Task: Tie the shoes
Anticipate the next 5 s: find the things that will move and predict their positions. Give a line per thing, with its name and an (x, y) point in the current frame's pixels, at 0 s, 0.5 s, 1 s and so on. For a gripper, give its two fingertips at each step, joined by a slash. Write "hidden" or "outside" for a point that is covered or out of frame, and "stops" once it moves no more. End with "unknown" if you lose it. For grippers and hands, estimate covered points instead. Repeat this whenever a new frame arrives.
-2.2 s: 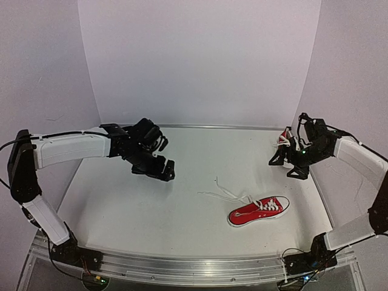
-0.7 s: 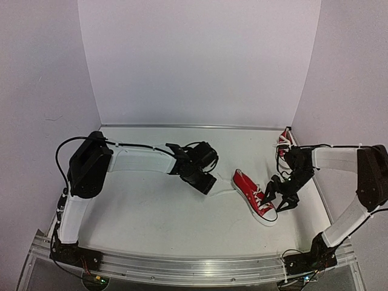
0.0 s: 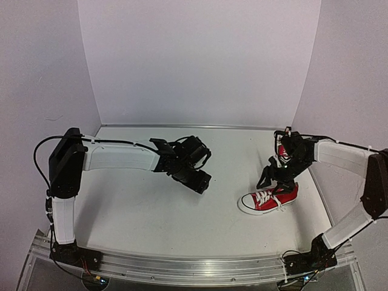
red sneaker with white laces: (268, 199) (268, 199) (268, 199) (268, 199) (264, 198) (239, 192) (205, 201) (200, 200) stops
left gripper: (202, 193)/(210, 178) (200, 193)/(209, 179) (198, 193)/(208, 179) (197, 193)/(206, 180) (189, 184)/(198, 171) (165, 167)/(170, 160) (159, 173)/(163, 167) (173, 174)/(176, 170) (192, 174)/(194, 170) (192, 174)/(194, 170) (189, 171)/(192, 168)
right gripper: (257, 187)/(273, 194) (278, 192)/(290, 203) (280, 191)/(291, 204) (281, 191)/(292, 202) (275, 187)/(279, 191) (249, 177)/(252, 180) (209, 181)/(213, 186) (222, 180)/(230, 185) (247, 183)/(259, 186) (246, 188)/(258, 187) (241, 198)/(248, 196)

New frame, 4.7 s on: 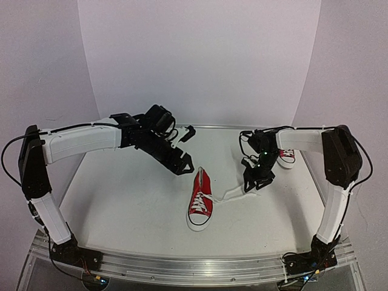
left gripper: (192, 173)/(194, 170) (187, 171)/(190, 167) (187, 164)/(189, 161) (193, 160)/(191, 150) (196, 158)/(192, 148) (194, 157)/(193, 151) (193, 156)/(192, 153) (189, 157)/(188, 154) (185, 157)/(185, 155) (182, 158)/(182, 156) (175, 171)/(175, 169)
right gripper: (245, 192)/(256, 189) (239, 201)/(243, 201) (219, 170)/(220, 172) (199, 149)/(200, 151) (200, 146)/(204, 149) (209, 146)/(216, 149) (219, 148)/(230, 151) (236, 174)/(247, 177) (237, 179)/(244, 181) (238, 184)/(242, 185) (194, 166)/(197, 168)

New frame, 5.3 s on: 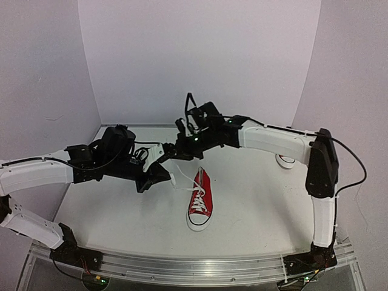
left gripper: (171, 179)/(170, 177) (171, 186)/(170, 184) (178, 185)/(177, 183) (177, 180)/(177, 178) (181, 173)/(180, 171) stops
right gripper: (168, 155)/(170, 158) (179, 165)/(187, 169) (192, 184)/(196, 185) (196, 185)/(200, 187) (199, 187)/(202, 189) (199, 187)/(202, 188) (198, 185)/(201, 187) (199, 190)/(202, 192) (199, 186)/(202, 188) stops

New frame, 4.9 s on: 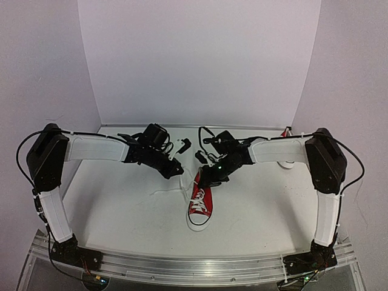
left gripper: (184, 172)/(183, 170) (184, 172)/(183, 171) (185, 173)/(185, 171) (188, 174)/(187, 173) (187, 181)/(187, 179) (187, 183)/(188, 181) (187, 186)/(188, 184) (191, 179)/(191, 177) (195, 171)/(195, 169) (194, 173)/(194, 171) (192, 176)/(192, 175)
right gripper: (198, 186)/(199, 187) (199, 183)/(201, 184) (199, 184)/(201, 185) (200, 184)/(201, 186) (201, 188)/(203, 189) (206, 191)/(208, 193) (208, 195)/(210, 196) (204, 191)/(205, 192) (199, 187)/(200, 188) (200, 188)/(202, 190) (202, 190)/(203, 191)

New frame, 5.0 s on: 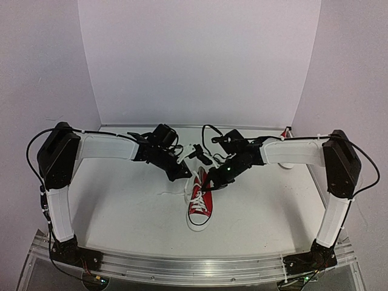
left gripper: (192, 176)/(192, 175) (191, 178)/(191, 176) (191, 179)/(191, 178) (193, 183)/(193, 181) (191, 188)/(191, 186) (186, 183)/(186, 180) (192, 177)/(192, 176) (201, 175)/(201, 173) (200, 186)/(201, 183) (199, 197)/(201, 192) (199, 206)/(201, 201)
right gripper: (201, 190)/(202, 191) (204, 189)/(205, 190) (204, 190)/(206, 191) (204, 188)/(205, 190) (203, 181)/(204, 183) (204, 183)/(205, 185) stops

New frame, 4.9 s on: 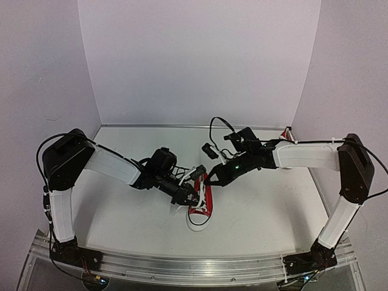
left gripper: (198, 205)/(201, 199) (202, 209)/(204, 206) (204, 213)/(206, 210) stops
right gripper: (204, 183)/(205, 185) (215, 190)/(216, 192) (223, 199)/(224, 201) (216, 210)/(219, 212) (209, 202)/(211, 205) (204, 200)/(206, 203) (201, 197)/(204, 201) (199, 195)/(202, 199) (200, 197)/(202, 200) stops

